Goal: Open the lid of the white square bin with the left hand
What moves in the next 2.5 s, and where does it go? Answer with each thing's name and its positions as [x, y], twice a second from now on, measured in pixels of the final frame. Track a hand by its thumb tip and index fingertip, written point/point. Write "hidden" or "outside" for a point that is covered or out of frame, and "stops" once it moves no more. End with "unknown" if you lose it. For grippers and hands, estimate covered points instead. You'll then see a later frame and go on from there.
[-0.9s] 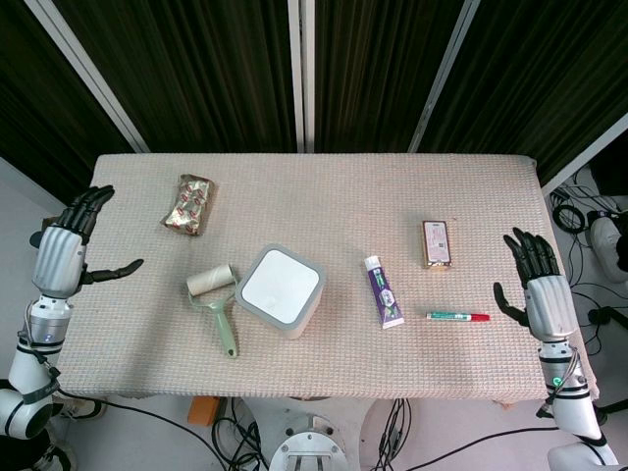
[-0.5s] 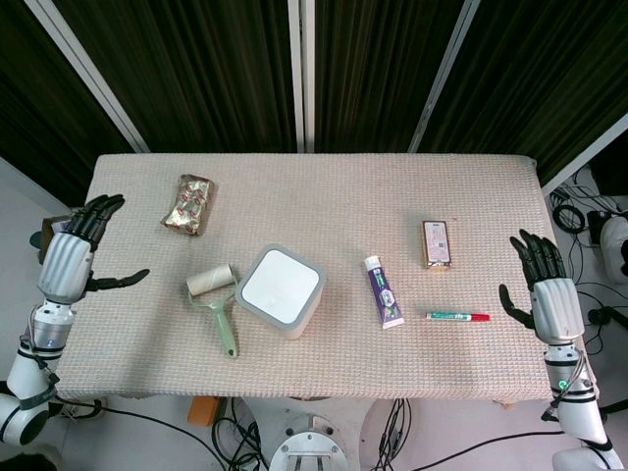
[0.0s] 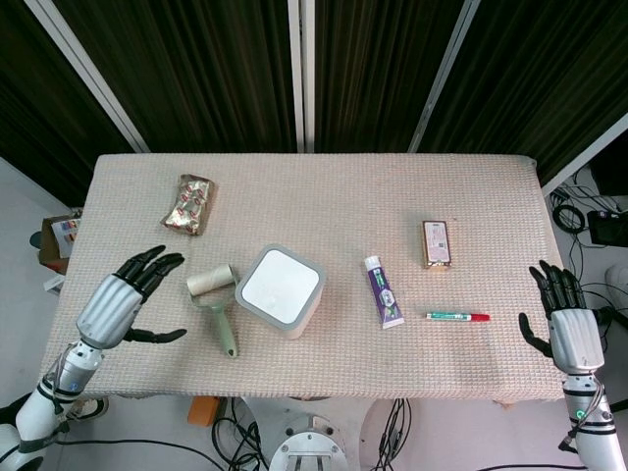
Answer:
white square bin lid: [281, 286] [281, 286] [281, 286] [281, 287] [283, 282] [294, 258]
left robot hand: [185, 332]/[184, 259] [226, 355]/[236, 284] [256, 363]/[274, 297] [267, 361]/[287, 297] [253, 354]/[269, 290] [200, 326]/[194, 256]
right robot hand: [522, 314]/[530, 268] [531, 331]/[541, 286] [534, 334]/[545, 289] [538, 333]/[549, 288] [539, 333]/[551, 288] [543, 333]/[555, 288]

